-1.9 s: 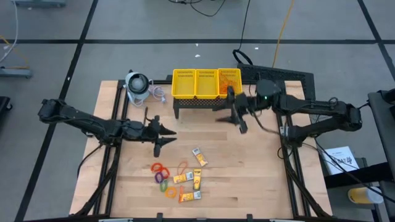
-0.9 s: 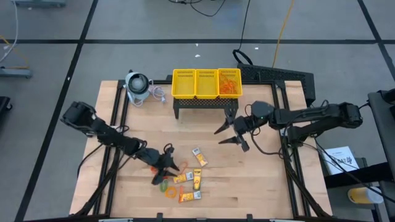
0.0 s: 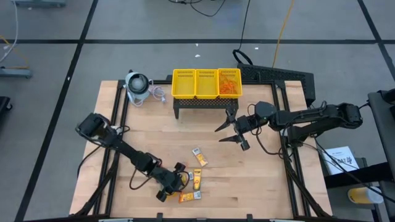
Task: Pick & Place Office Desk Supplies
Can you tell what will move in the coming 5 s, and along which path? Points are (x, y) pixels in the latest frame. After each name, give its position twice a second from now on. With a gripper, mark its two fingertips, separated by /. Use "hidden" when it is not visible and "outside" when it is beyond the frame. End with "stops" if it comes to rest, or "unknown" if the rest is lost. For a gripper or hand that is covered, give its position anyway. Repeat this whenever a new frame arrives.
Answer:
thin orange rubber band: (181, 194) (180, 196) (182, 183) (186, 167) (195, 144) (201, 136) (202, 136) (202, 136) (204, 136) (208, 133) (219, 112)
robot's left gripper: (185, 187)/(182, 192) (185, 187)/(182, 191) (184, 186)/(183, 186) (188, 158)/(188, 159) (198, 133)/(198, 134) (204, 127)/(204, 128) (205, 128)/(205, 129) (205, 128)/(205, 128) (204, 125)/(205, 133) (197, 121)/(200, 133) (171, 113)/(174, 124)
robot's right gripper: (219, 140)/(215, 131) (219, 140)/(215, 131) (219, 140)/(215, 131) (219, 141)/(216, 133) (216, 138)/(215, 130) (205, 140)/(204, 132) (201, 141)/(200, 134) (201, 139)/(201, 137) (201, 140)/(201, 140) (204, 139)/(204, 139) (214, 119)/(214, 119)

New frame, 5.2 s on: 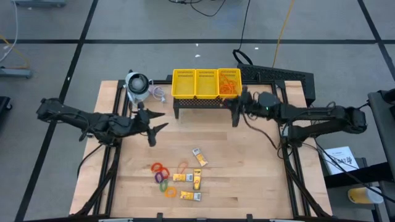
thin orange rubber band: (224, 101) (228, 90) (230, 86) stops
robot's left gripper: (165, 113)/(169, 122) (162, 112)/(166, 119) (162, 111)/(166, 118) (162, 111)/(166, 118) (162, 111)/(166, 118) (162, 111)/(166, 118) (172, 129)/(174, 136) (182, 155)/(181, 163) (180, 157)/(180, 165) (180, 156)/(181, 163) (179, 159)/(179, 160)
robot's right gripper: (220, 102)/(220, 102) (230, 82)/(230, 82) (227, 84)/(230, 81) (224, 92)/(228, 86) (224, 87)/(228, 82) (223, 89)/(227, 84) (221, 125)/(217, 118) (221, 138)/(217, 130) (224, 128)/(222, 120) (233, 127)/(232, 119) (237, 127)/(236, 119)

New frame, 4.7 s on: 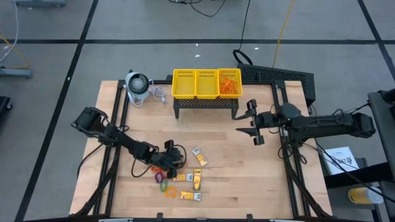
thin orange rubber band: (182, 168) (181, 166) (180, 162) (180, 162) (180, 163) (180, 163) (188, 152) (195, 142) (199, 135) (203, 129) (204, 130)
robot's left gripper: (179, 156)/(179, 162) (179, 159)/(179, 159) (186, 147)/(186, 147) (187, 153)/(187, 158) (175, 153)/(176, 162) (173, 158)/(173, 161) (178, 158)/(178, 158) (192, 141)/(192, 141) (202, 128)/(202, 128) stops
robot's right gripper: (236, 127)/(234, 119) (237, 127)/(235, 119) (236, 128)/(234, 120) (234, 128)/(233, 120) (234, 128)/(232, 120) (234, 128)/(233, 120) (234, 128)/(233, 120) (231, 127)/(230, 120) (220, 130)/(219, 123) (207, 138)/(205, 130) (205, 134)/(204, 131)

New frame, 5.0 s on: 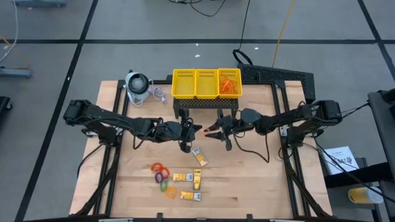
thin orange rubber band: (204, 130) (203, 130) (207, 129) (215, 103) (224, 85) (230, 84) stops
robot's left gripper: (202, 125)/(202, 126) (202, 122)/(202, 125) (197, 121)/(200, 135) (178, 114)/(181, 128) (162, 108)/(169, 119) (159, 108)/(166, 118) (159, 110)/(167, 119) (159, 110)/(167, 119) (160, 110)/(167, 119) (160, 110)/(167, 119) (162, 113)/(169, 123)
robot's right gripper: (205, 134)/(204, 131) (205, 133)/(205, 133) (205, 132)/(205, 132) (211, 107)/(211, 107) (220, 86)/(220, 86) (229, 81)/(229, 81) (227, 85)/(231, 80) (226, 90)/(231, 83) (229, 84)/(234, 79) (219, 97)/(220, 90) (218, 147)/(213, 138)

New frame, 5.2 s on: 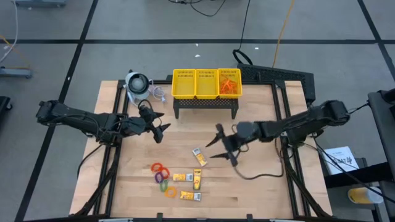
eraser in yellow sleeve: (199, 157) (200, 157) (200, 157) (201, 155) (204, 152) (206, 152) (206, 155) (208, 157) (208, 153) (207, 121) (205, 90)
robot's left gripper: (165, 114)/(171, 124) (187, 139)/(189, 150) (199, 147)/(198, 160) (200, 147)/(198, 159) (198, 141)/(199, 153) (200, 144)/(200, 152) (202, 146)/(201, 153) (203, 150)/(203, 152) (203, 145)/(203, 147) (200, 116)/(200, 117) (195, 78)/(196, 79)
robot's right gripper: (210, 156)/(207, 147) (207, 160)/(204, 151) (211, 155)/(209, 145) (212, 152)/(210, 141) (211, 147)/(209, 137) (211, 146)/(209, 136) (211, 146)/(209, 136) (215, 148)/(214, 139) (217, 143)/(216, 134) (219, 131)/(221, 122) (220, 130)/(222, 121)

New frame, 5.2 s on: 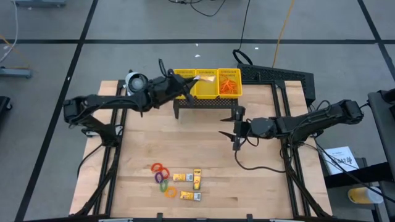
eraser in yellow sleeve: (205, 78) (209, 84) (207, 89) stops
eraser in yellow sleeve: (183, 178) (183, 178) (183, 178) (183, 178) (183, 178) (183, 178) (183, 178) (183, 178) (183, 178) (183, 170) (190, 150)
robot's left gripper: (196, 78)/(197, 79) (200, 83)/(202, 85) (199, 81)/(202, 85) (197, 79)/(202, 87) (186, 125)/(186, 135) (178, 166)/(175, 176) (181, 175)/(179, 185) (182, 172)/(181, 183) (179, 170)/(179, 180) (180, 168)/(180, 173) (187, 149)/(187, 154)
robot's right gripper: (220, 130)/(221, 121) (219, 130)/(221, 120) (219, 130)/(221, 120) (219, 130)/(221, 120) (219, 130)/(221, 120) (219, 130)/(221, 120) (219, 130)/(221, 120) (219, 130)/(221, 120) (219, 130)/(221, 120) (220, 129)/(222, 119) (235, 132)/(235, 122)

